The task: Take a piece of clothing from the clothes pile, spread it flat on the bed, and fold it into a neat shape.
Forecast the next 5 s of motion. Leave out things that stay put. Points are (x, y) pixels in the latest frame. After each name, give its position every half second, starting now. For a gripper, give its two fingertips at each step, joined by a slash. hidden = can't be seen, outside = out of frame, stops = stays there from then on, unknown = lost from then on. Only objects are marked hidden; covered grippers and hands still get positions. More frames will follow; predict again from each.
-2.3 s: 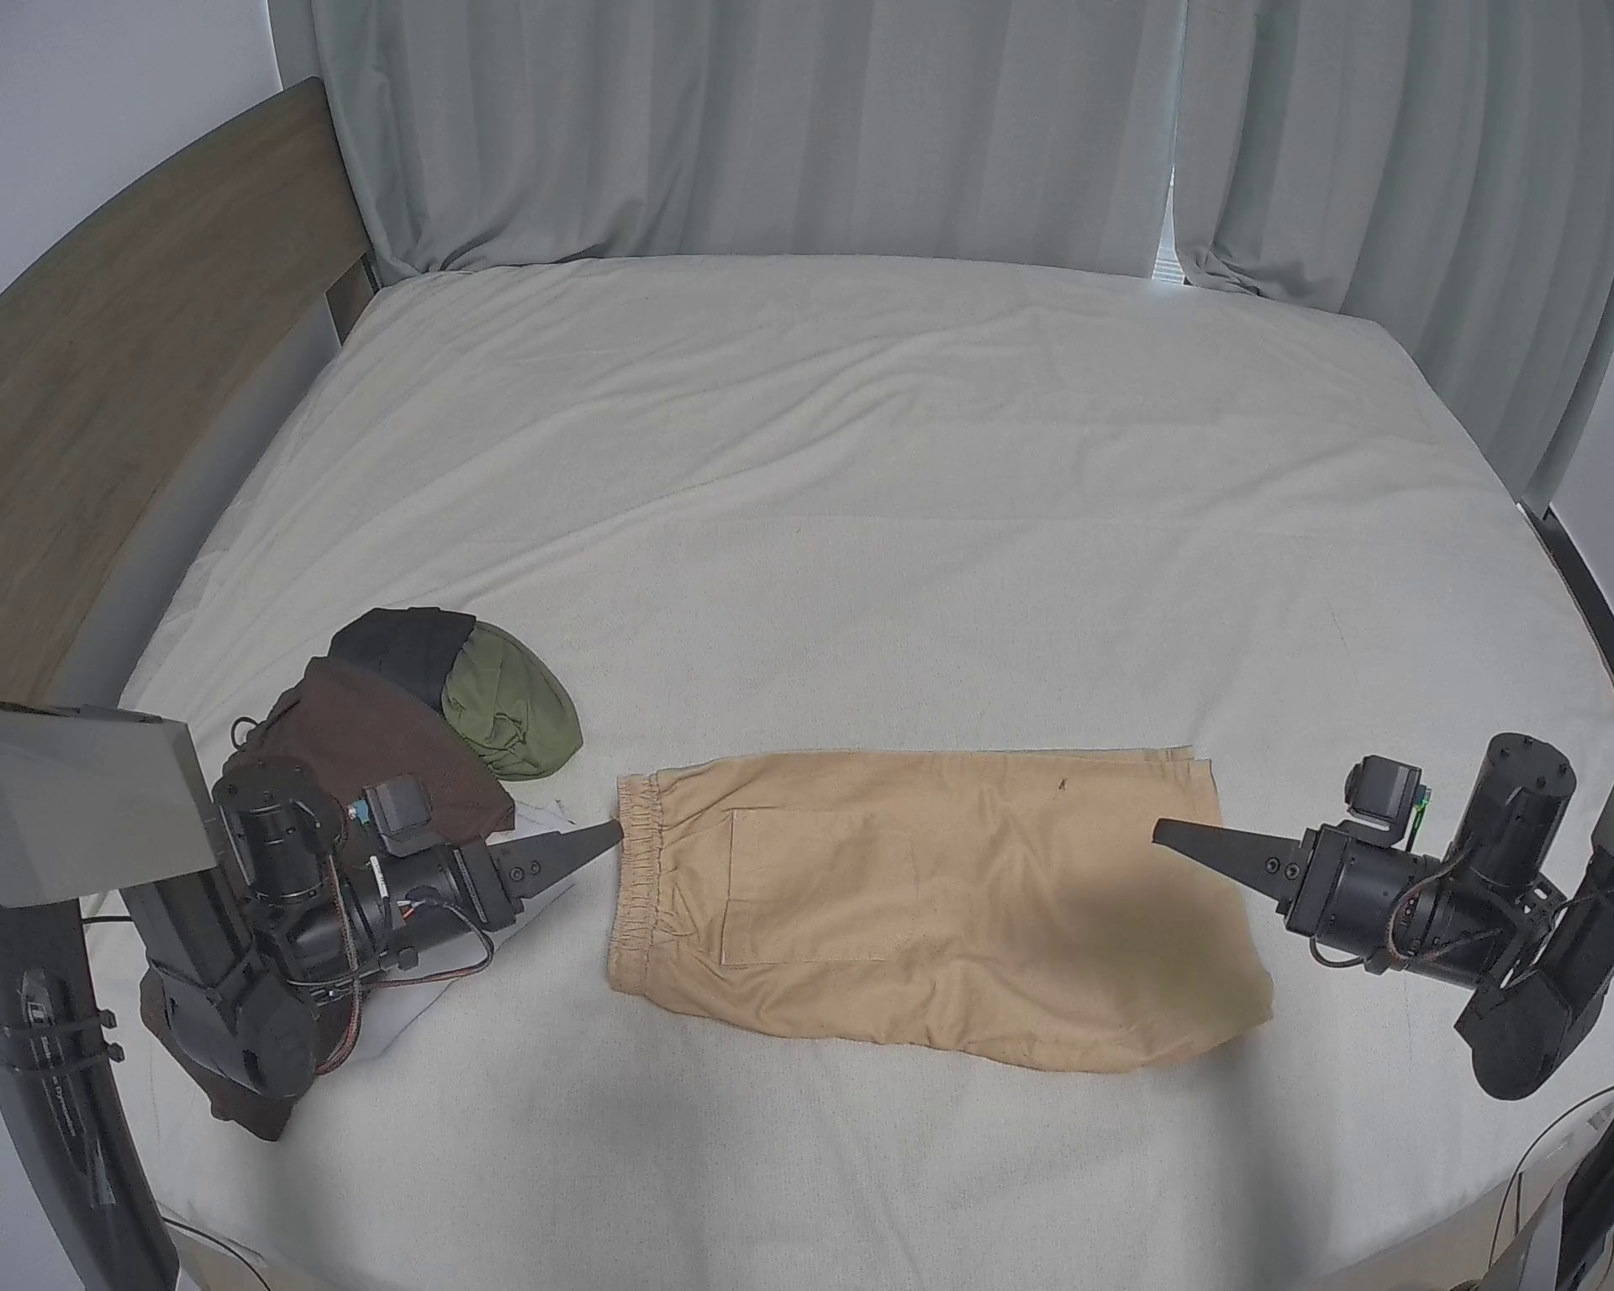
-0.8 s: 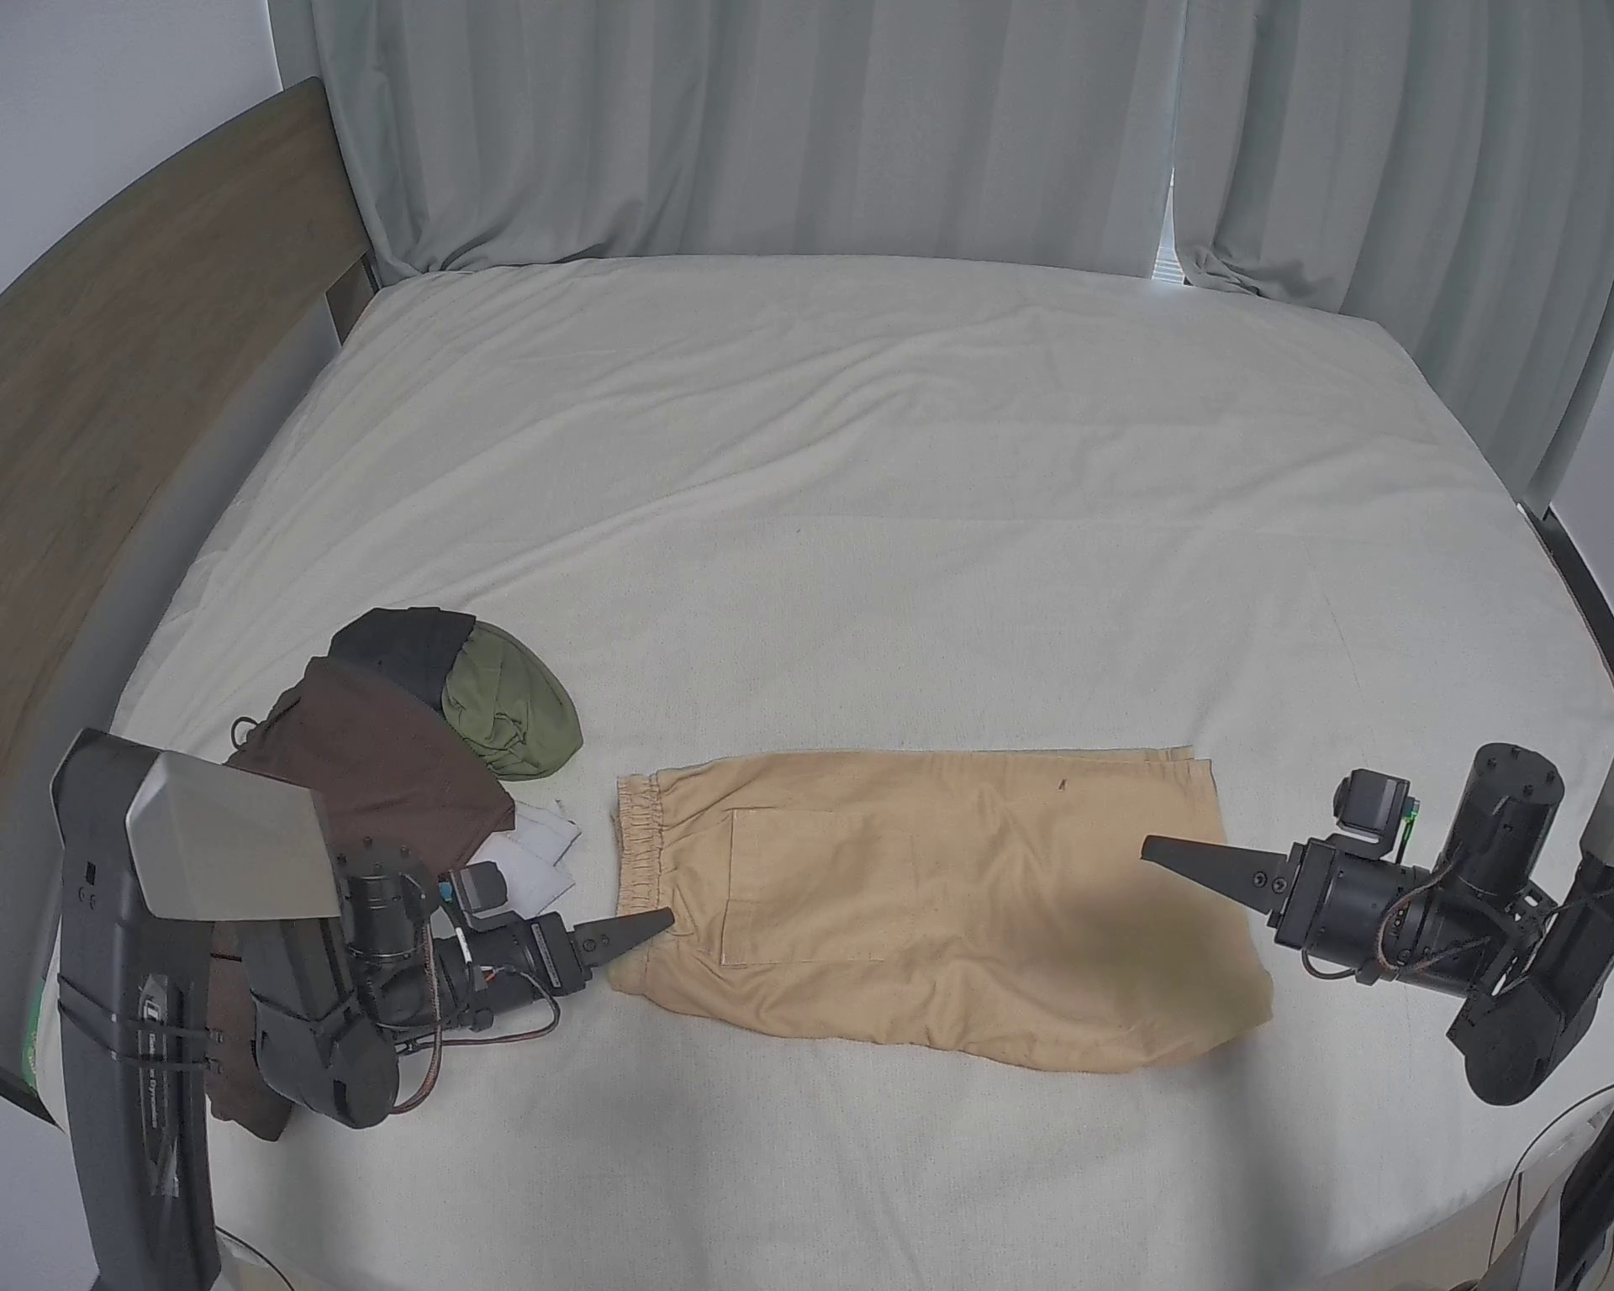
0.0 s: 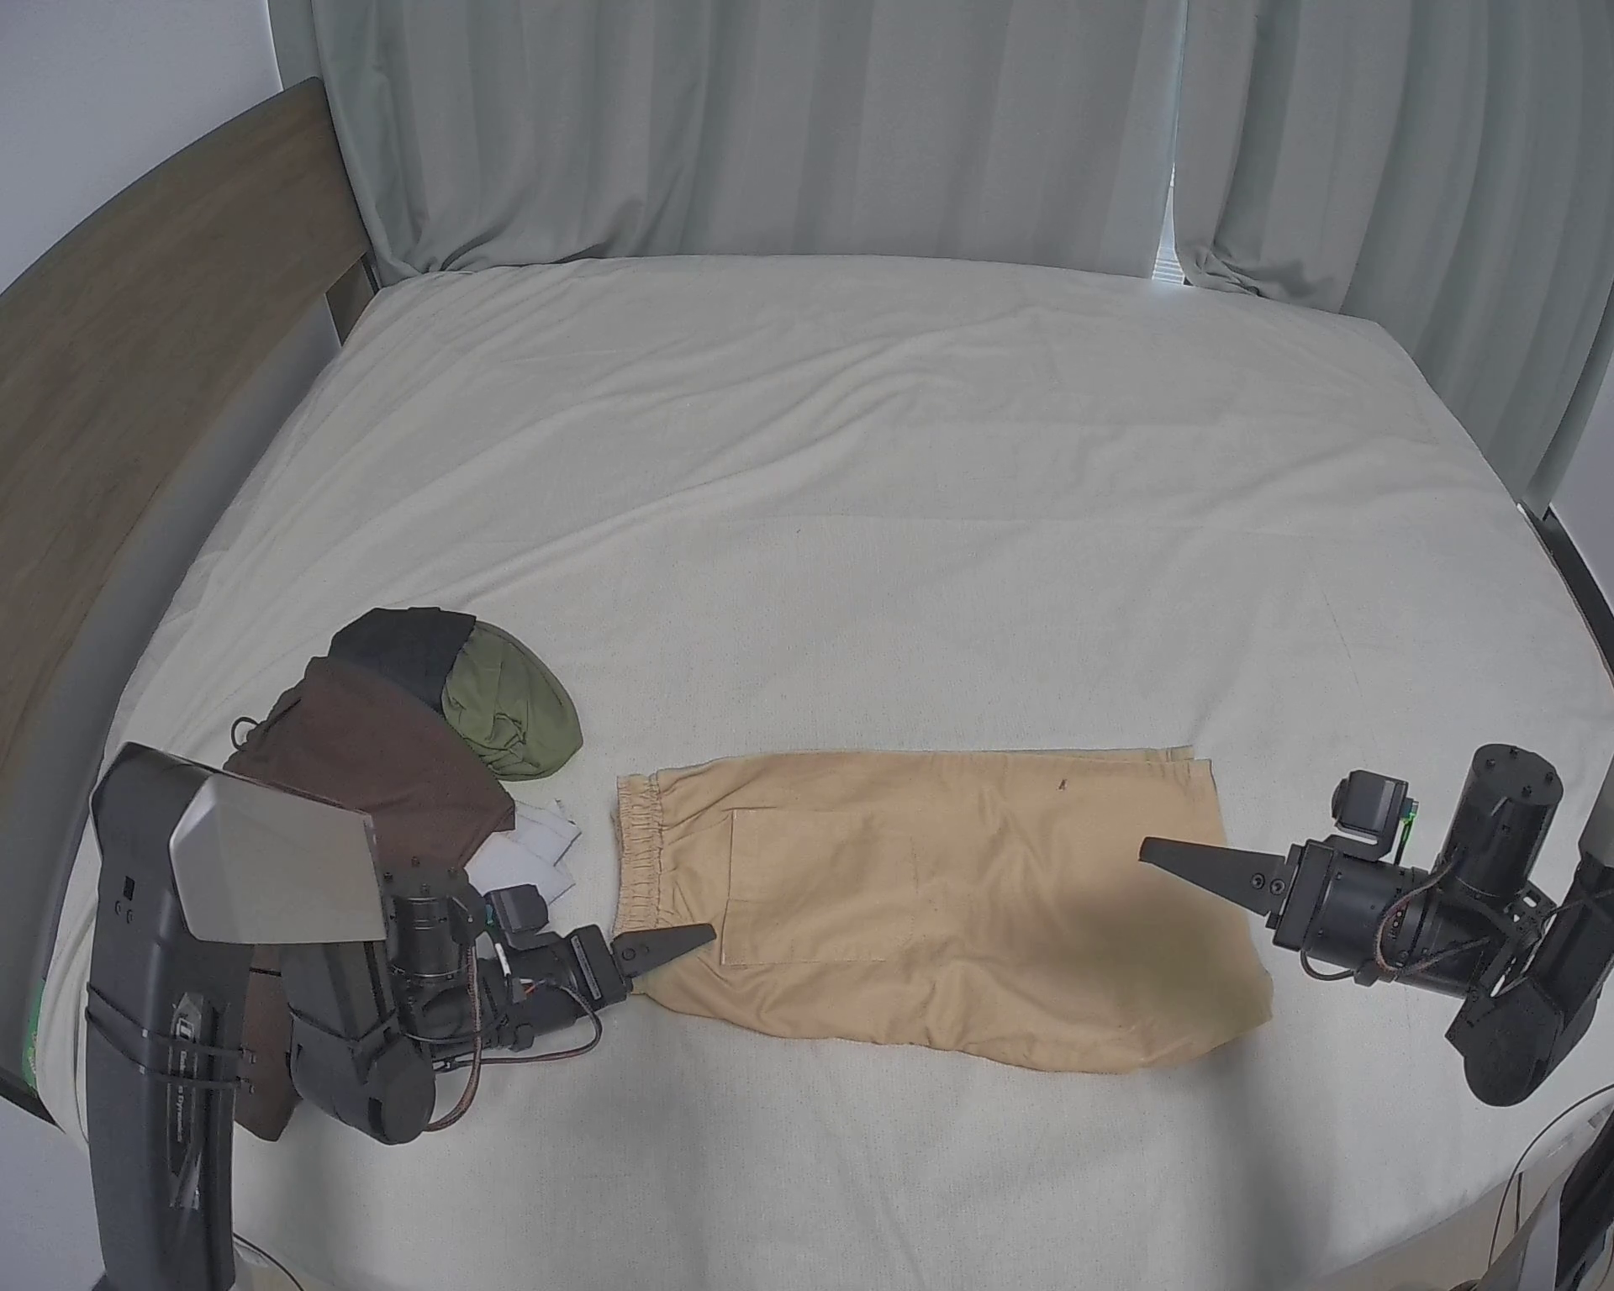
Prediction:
khaki shorts: (941, 905) (941, 905) (941, 905) (932, 908) (905, 916) (857, 924) (805, 925) (772, 925) (789, 923) (815, 919) (844, 916)
robot's left gripper: (651, 963)/(708, 933) (662, 912)/(716, 873) (692, 899)/(700, 893) (672, 913)/(682, 907) (637, 913)/(647, 909) (575, 906)/(585, 902) (521, 889)/(530, 885) (483, 873)/(491, 869) (548, 857)/(558, 855) (632, 846)/(643, 846) (686, 834)/(699, 833)
robot's right gripper: (1149, 841)/(1175, 851) (1146, 844)/(1171, 851) (1141, 847)/(1167, 854) (1138, 856)/(1164, 862) (1131, 867)/(1157, 872) (1122, 877)/(1149, 881) (1105, 905)/(1136, 901) (1094, 918)/(1126, 912) (1089, 921)/(1126, 913) (1091, 917)/(1127, 909) (1095, 910)/(1131, 903)

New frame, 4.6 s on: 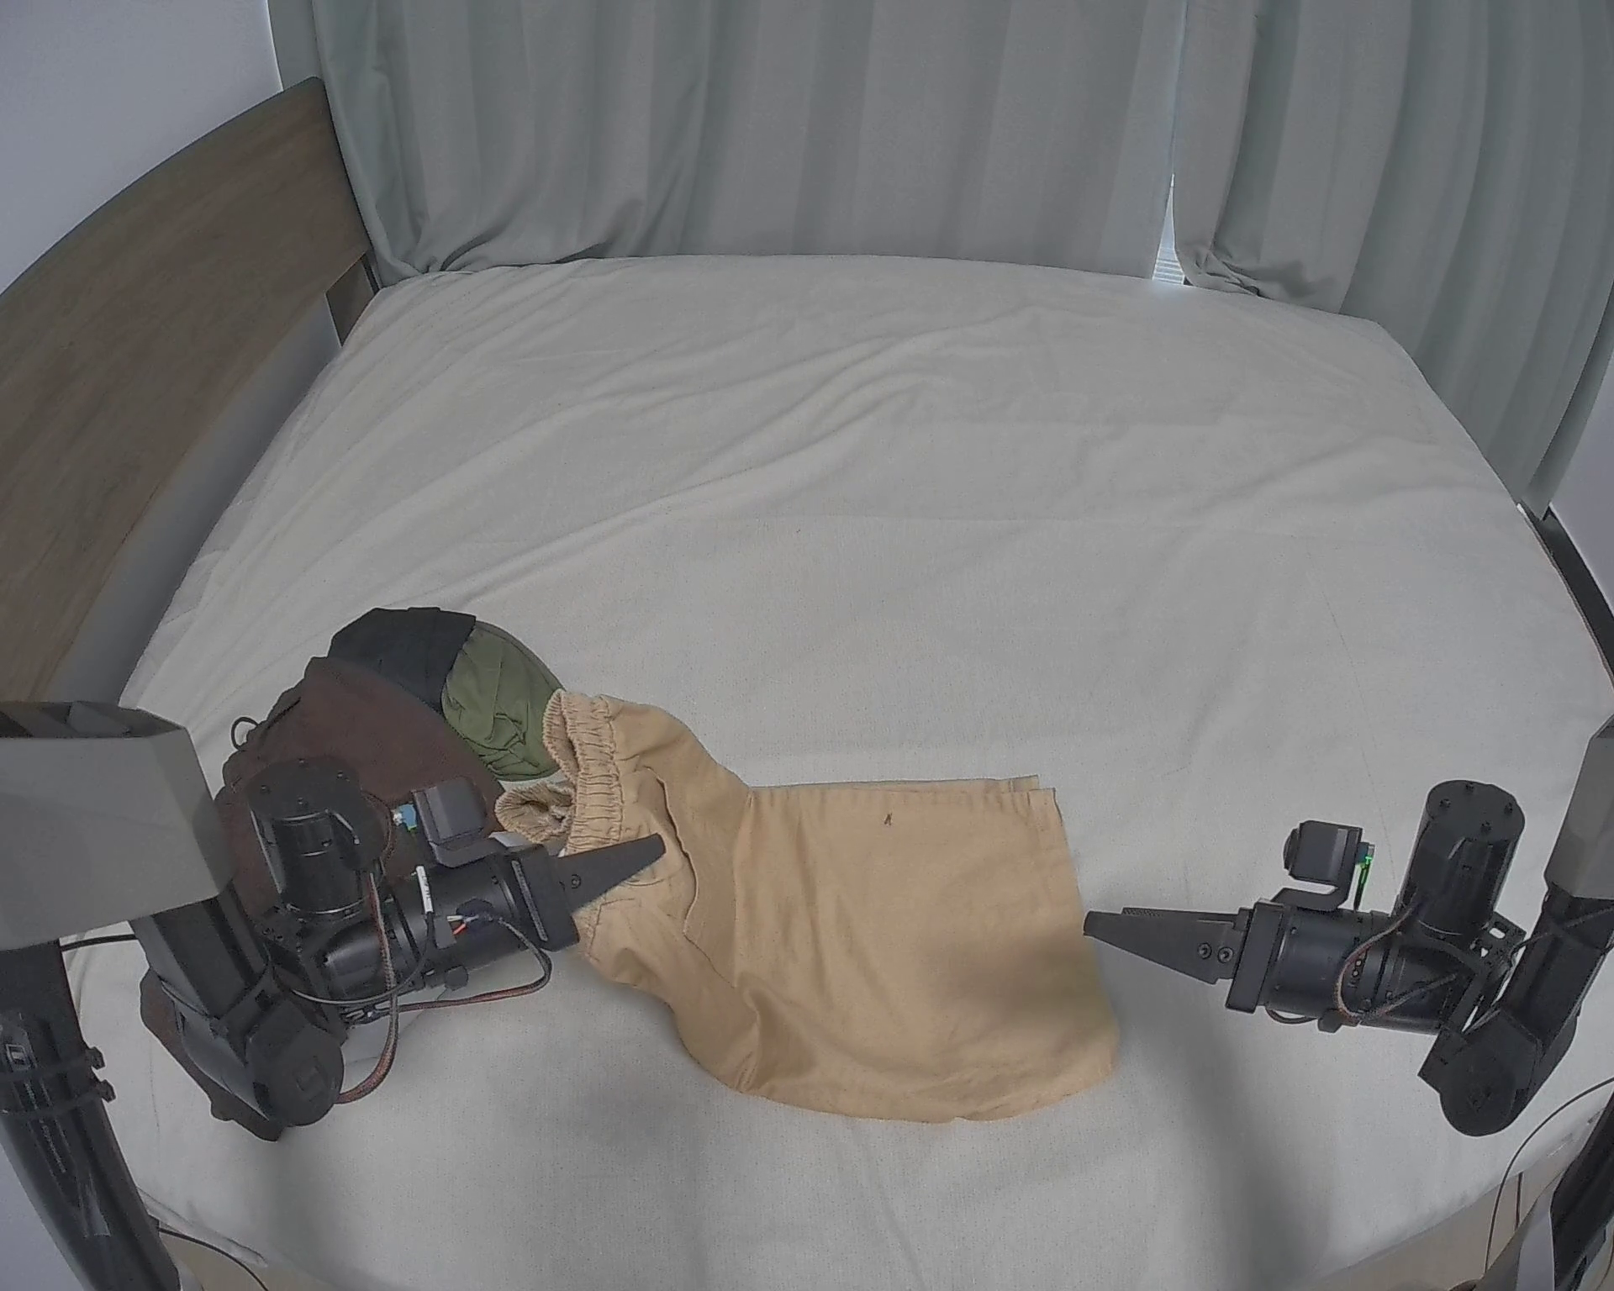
khaki shorts: (820, 918) (850, 915) (872, 920) (894, 924) (910, 928) (920, 935) (925, 943) stops
robot's left gripper: (644, 844)/(656, 843) (698, 833)/(711, 832) (764, 827)/(778, 827) (830, 837)/(844, 838) (886, 851)/(901, 850) (928, 875)/(942, 874) (963, 904)/(978, 904) (929, 904)/(1015, 904) (875, 875)/(961, 872) (705, 858)/(791, 877) (535, 843)/(619, 908)
robot's right gripper: (1092, 916)/(1128, 908) (1096, 908)/(1131, 901) (1107, 887)/(1143, 884) (1151, 822)/(1185, 829) (1168, 798)/(1202, 810) (1177, 790)/(1210, 803) (1181, 789)/(1215, 803) (1179, 793)/(1213, 806) (1171, 806)/(1205, 818) (1135, 842)/(1173, 848) (1105, 883)/(1148, 876)

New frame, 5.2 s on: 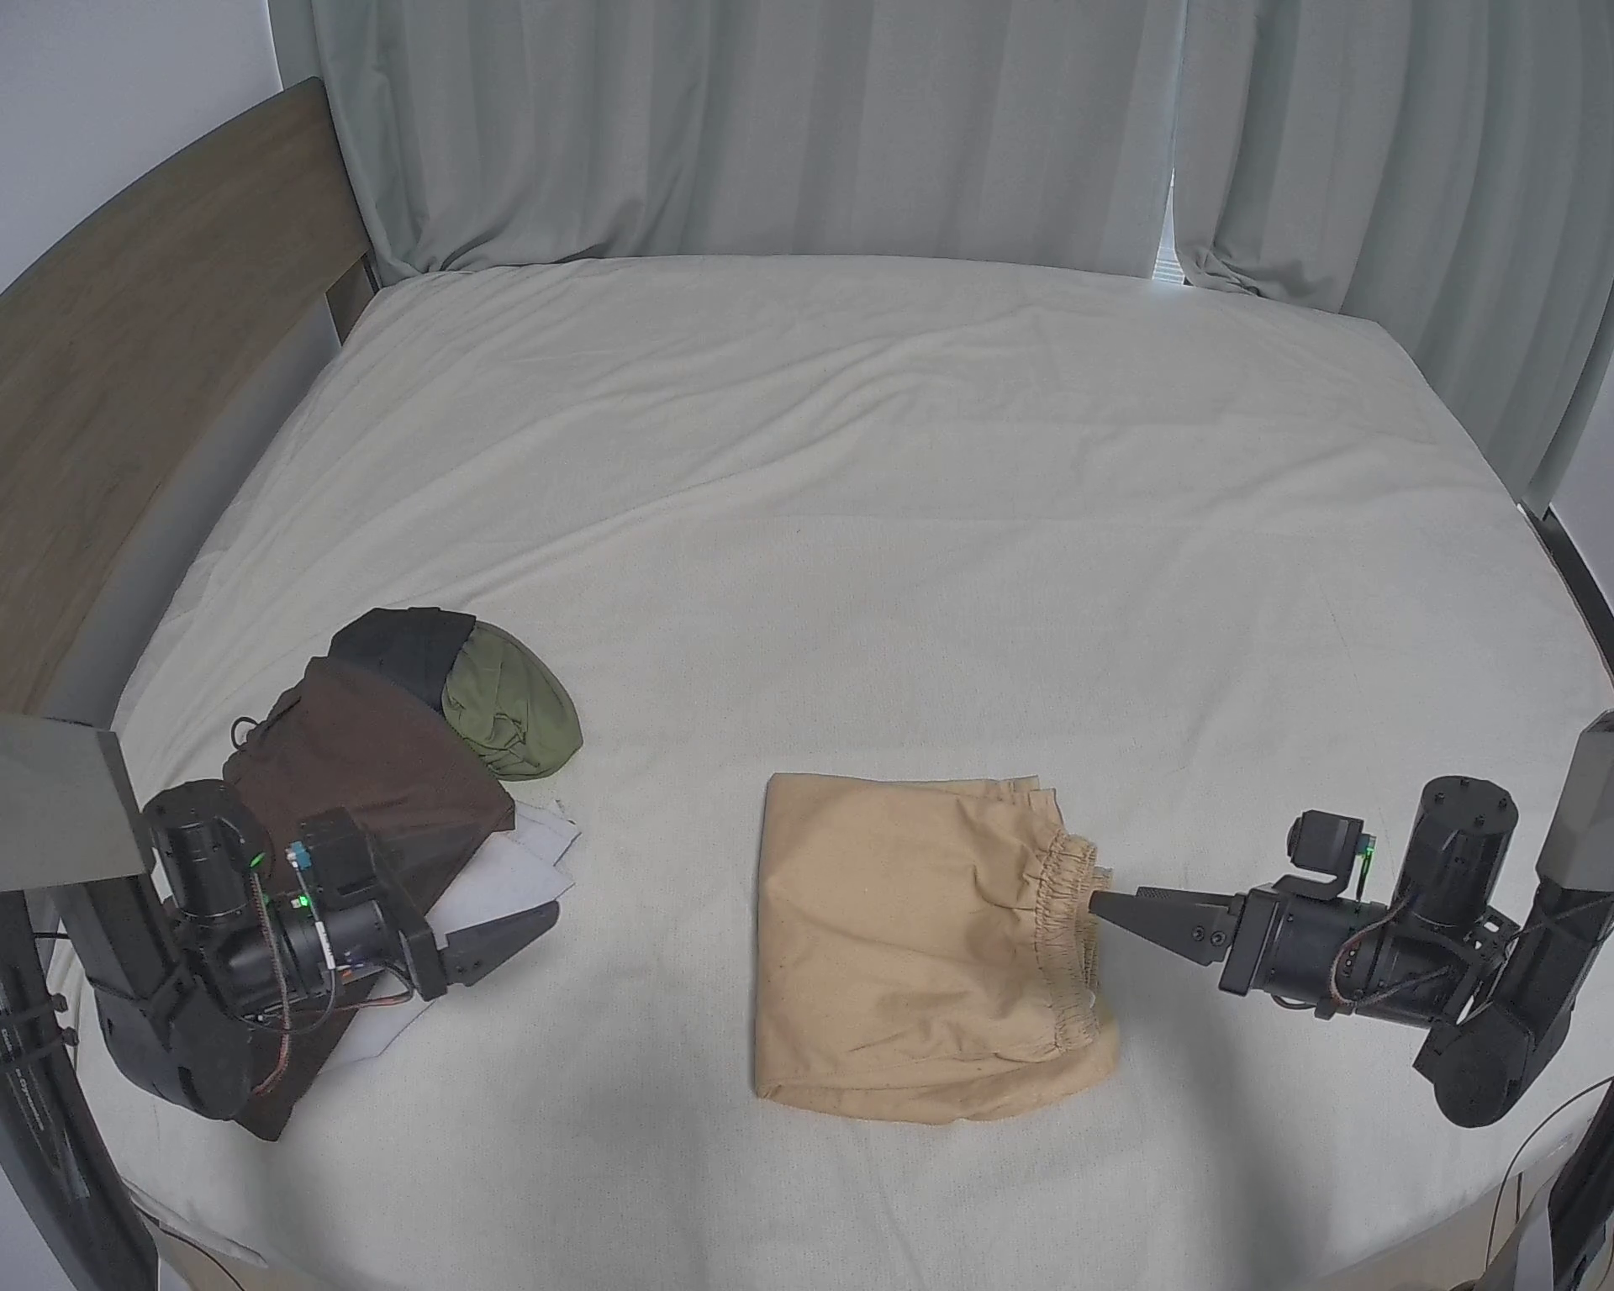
robot's left gripper: (481, 825)/(555, 906) (441, 829)/(507, 925) (441, 837)/(506, 933) (441, 840)/(507, 937) (445, 848)/(510, 945) (444, 847)/(510, 945) (446, 846)/(512, 946) (450, 850)/(516, 951) (449, 853)/(516, 955) stops
robot's right gripper: (1098, 893)/(1143, 886) (1080, 935)/(1134, 927) (1067, 984)/(1127, 977) (1058, 1008)/(1121, 1007) (1034, 1018)/(1096, 1023) (989, 1012)/(1050, 1026) (1008, 1016)/(1019, 1019) (1004, 1020)/(1015, 1022) (999, 1010)/(1011, 1012) (990, 975)/(1001, 976) (987, 949)/(997, 949)

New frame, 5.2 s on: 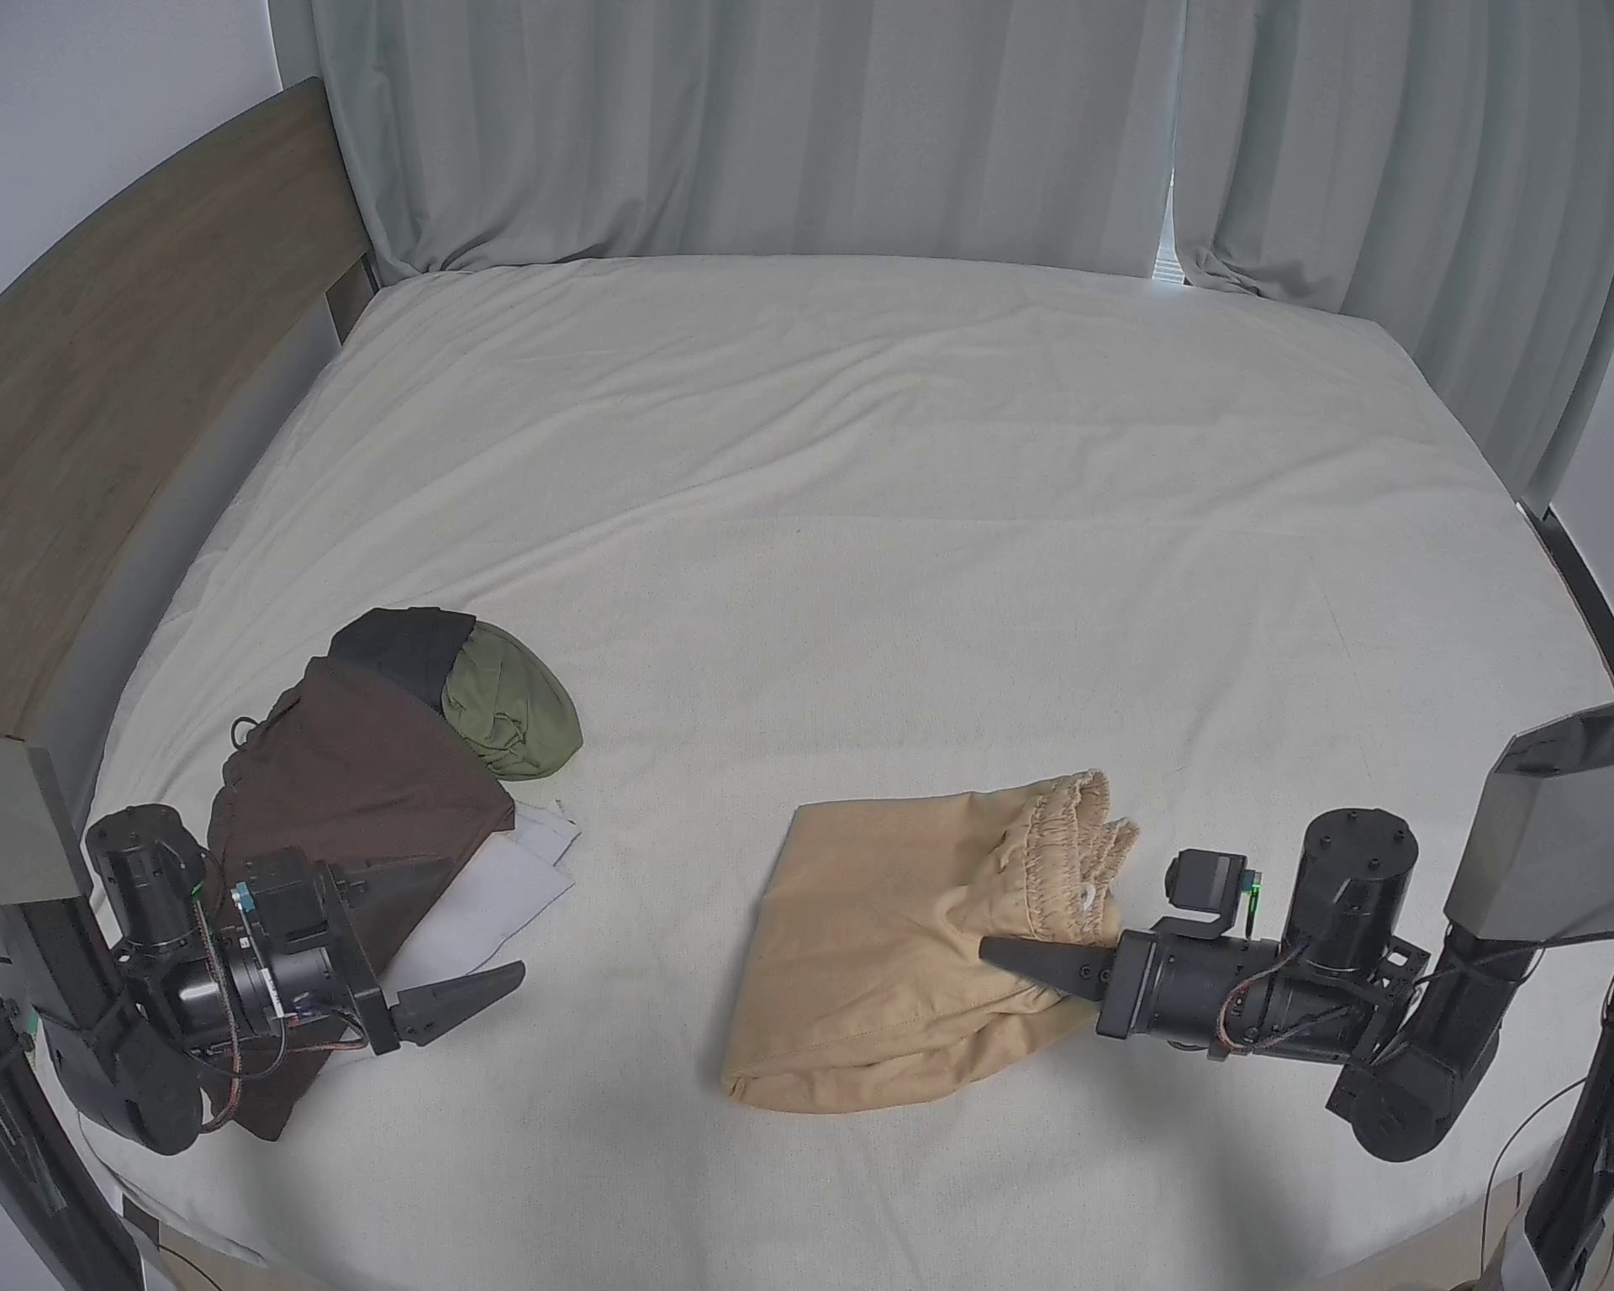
khaki shorts: (918, 940) (915, 925) (883, 729) (865, 628) (861, 578) (880, 569) (893, 504) (888, 645) (892, 664) (897, 682) (898, 686)
robot's right gripper: (987, 940)/(997, 939) (979, 876)/(987, 875) (989, 650)/(992, 656) (951, 535)/(955, 545) (922, 507)/(926, 517) (932, 496)/(936, 506) (942, 430)/(946, 441) (951, 621)/(956, 629) (949, 728)/(954, 734) (944, 720)/(973, 756) (951, 780)/(986, 819)

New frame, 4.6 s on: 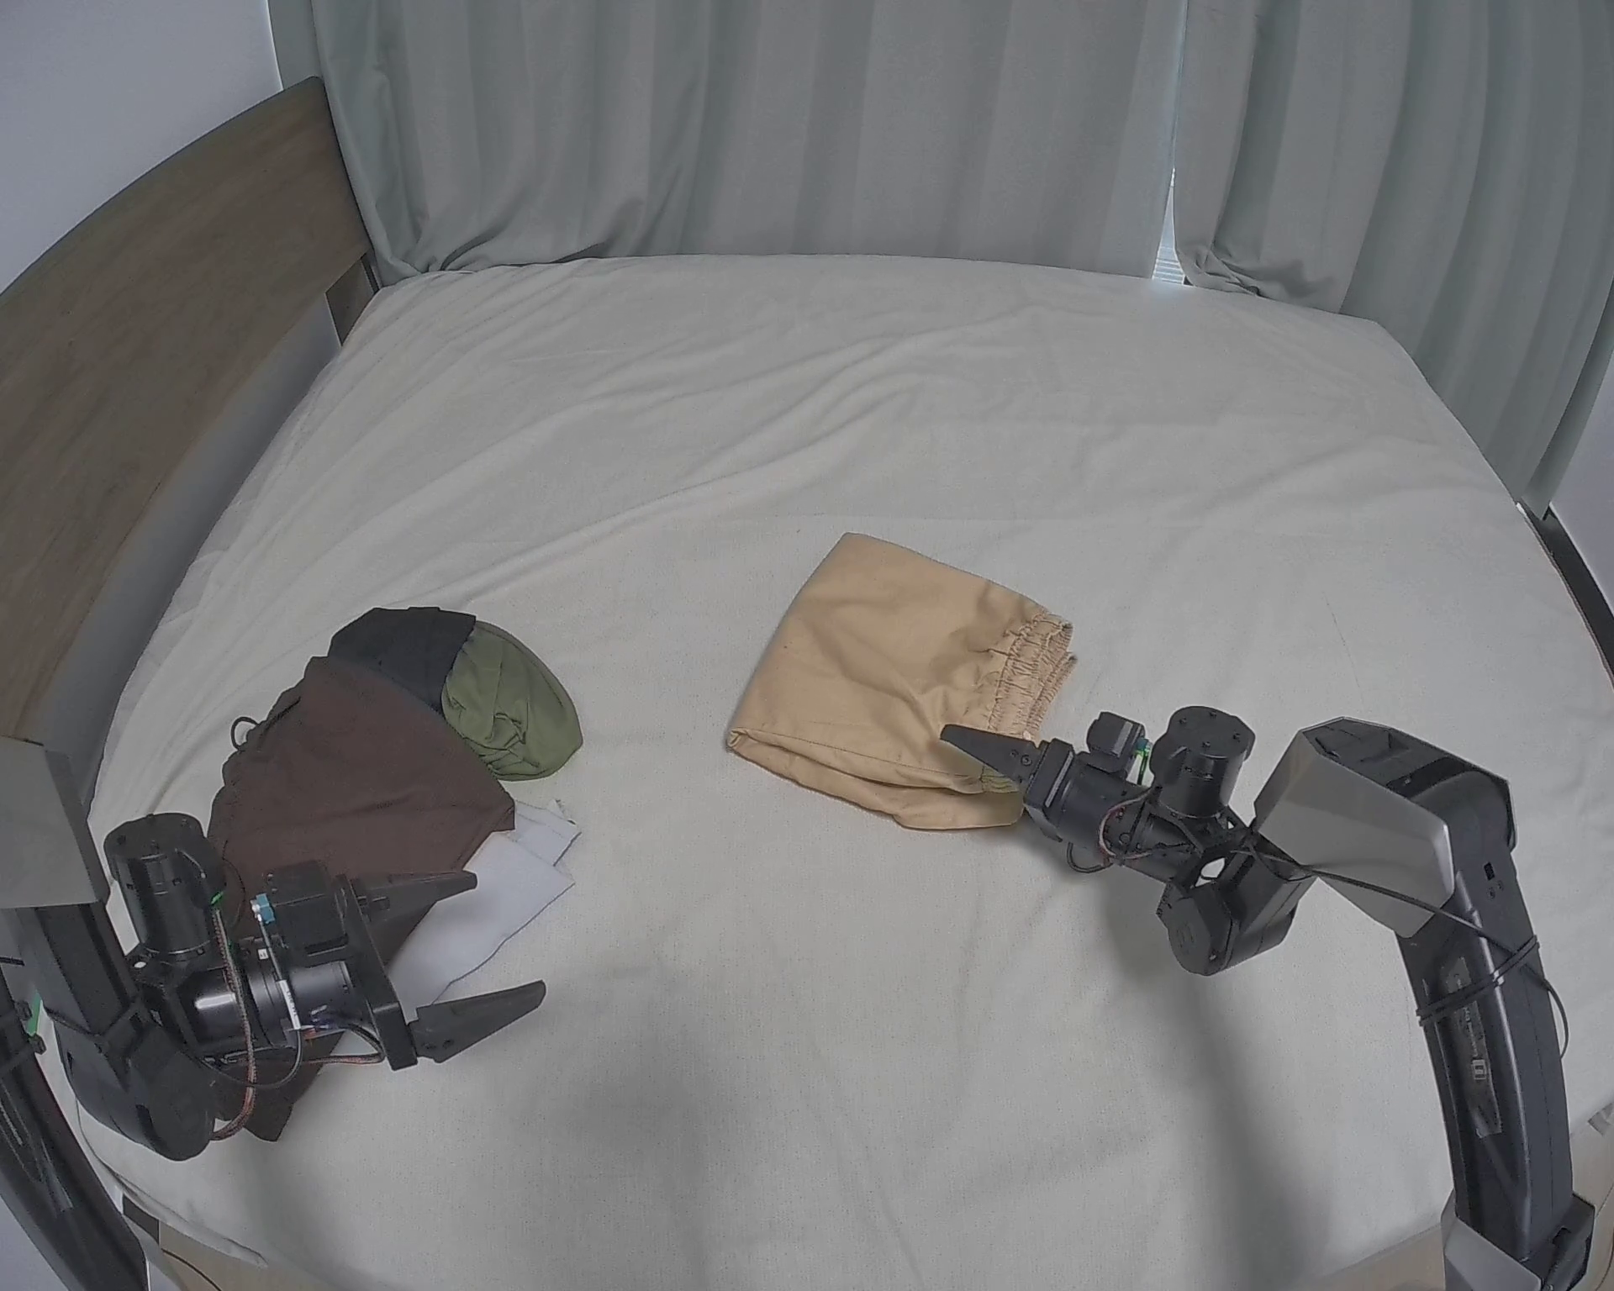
robot's left gripper: (472, 878)/(537, 985) (472, 872)/(536, 980) (472, 870)/(537, 978) (474, 873)/(538, 980) (478, 881)/(541, 986) (511, 870)/(572, 998) (536, 925)/(588, 1099) (454, 945)/(507, 1176) (284, 1066)/outside (107, 1077)/(226, 1183) (70, 1079)/(181, 1141)
robot's right gripper: (949, 728)/(979, 765) (951, 777)/(985, 814) (959, 608)/(977, 656) (954, 577)/(976, 626) (966, 667)/(993, 706) (1018, 603)/(1051, 642) (1265, 667)/(1321, 651) (1475, 907)/(1511, 819) (1508, 1055)/(1576, 962) (1525, 1071)/(1606, 1019) (1522, 1078)/(1605, 1018)

